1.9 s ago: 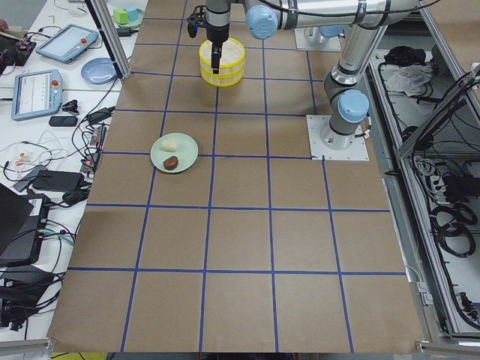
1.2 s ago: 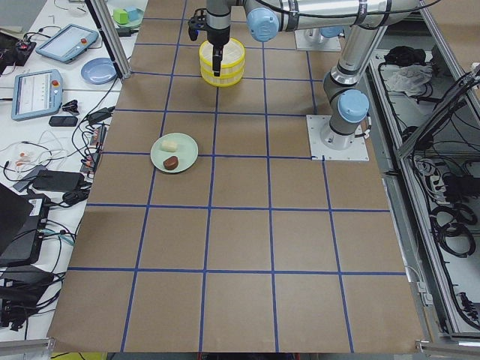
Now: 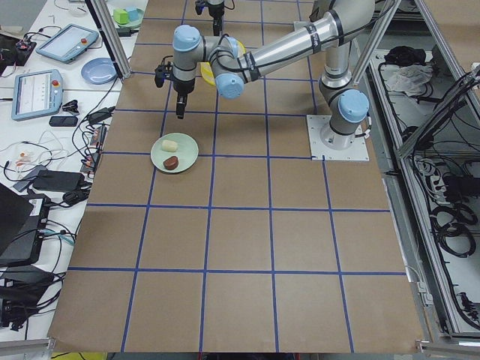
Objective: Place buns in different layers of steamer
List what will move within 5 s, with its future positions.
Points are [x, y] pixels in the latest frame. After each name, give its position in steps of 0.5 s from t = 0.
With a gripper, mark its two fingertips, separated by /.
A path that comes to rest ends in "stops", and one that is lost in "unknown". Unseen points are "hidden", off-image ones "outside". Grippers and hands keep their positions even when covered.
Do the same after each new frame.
yellow steamer layer with white liner: [222, 56] [222, 47] [222, 38] [225, 18] [230, 0] [232, 0] [233, 0] hidden hidden hidden hidden
white bun: [169, 146] [169, 146] [169, 146] [169, 146] [170, 129] [175, 92] [191, 63] [212, 52] hidden hidden hidden
robot's left gripper: [181, 119]/[184, 103] [171, 145]/[174, 128] [167, 152]/[170, 137] [168, 152]/[170, 142] [166, 138]/[167, 136] [176, 92]/[176, 90] [196, 59]/[196, 58] [216, 54]/[215, 53] [223, 56]/[222, 50] [221, 60]/[220, 45] [215, 63]/[214, 48]
robot's right gripper: [218, 43]/[220, 33] [219, 46]/[220, 42] [220, 39]/[220, 38] [228, 5]/[228, 4] outside outside outside outside outside outside outside

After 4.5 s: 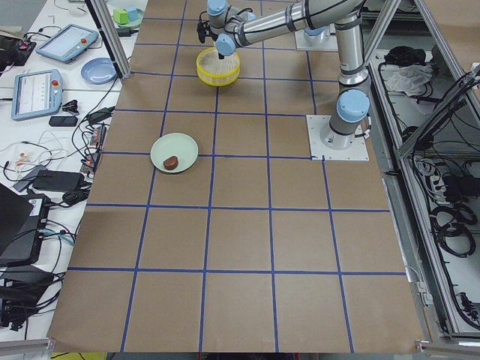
yellow steamer layer with white liner: hidden hidden [223, 4] [219, 24] [216, 41] [217, 48] [217, 55] stops
brown bun: [171, 163] [171, 163] [171, 163] [171, 163] [171, 163] [171, 163] [171, 163] [170, 150] [169, 137] [176, 112] [192, 73]
robot's left gripper: [221, 61]/[219, 45] [215, 63]/[214, 48] [205, 65]/[204, 49] [180, 99]/[183, 83] [173, 135]/[180, 120] [168, 159]/[178, 145] [166, 168]/[178, 154] [169, 166]/[175, 160] [167, 157]/[169, 153] [173, 114]/[174, 111] [190, 73]/[190, 70]
robot's right gripper: outside outside outside [219, 15]/[219, 14] [220, 39]/[220, 38] [219, 43]/[220, 42] [219, 45]/[219, 43] [220, 46]/[220, 44] [216, 20]/[216, 13] outside outside

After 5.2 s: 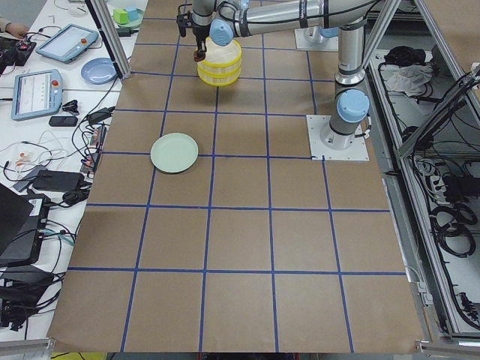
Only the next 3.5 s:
brown bun: [199, 56] [216, 46] [219, 51] [221, 57] stops
robot's left gripper: [200, 59]/[199, 56] [217, 47]/[217, 44] [221, 49]/[220, 42] [221, 50]/[218, 34] [207, 55]/[206, 39] [204, 66]/[206, 50] [220, 63]/[224, 48] [229, 61]/[232, 47]

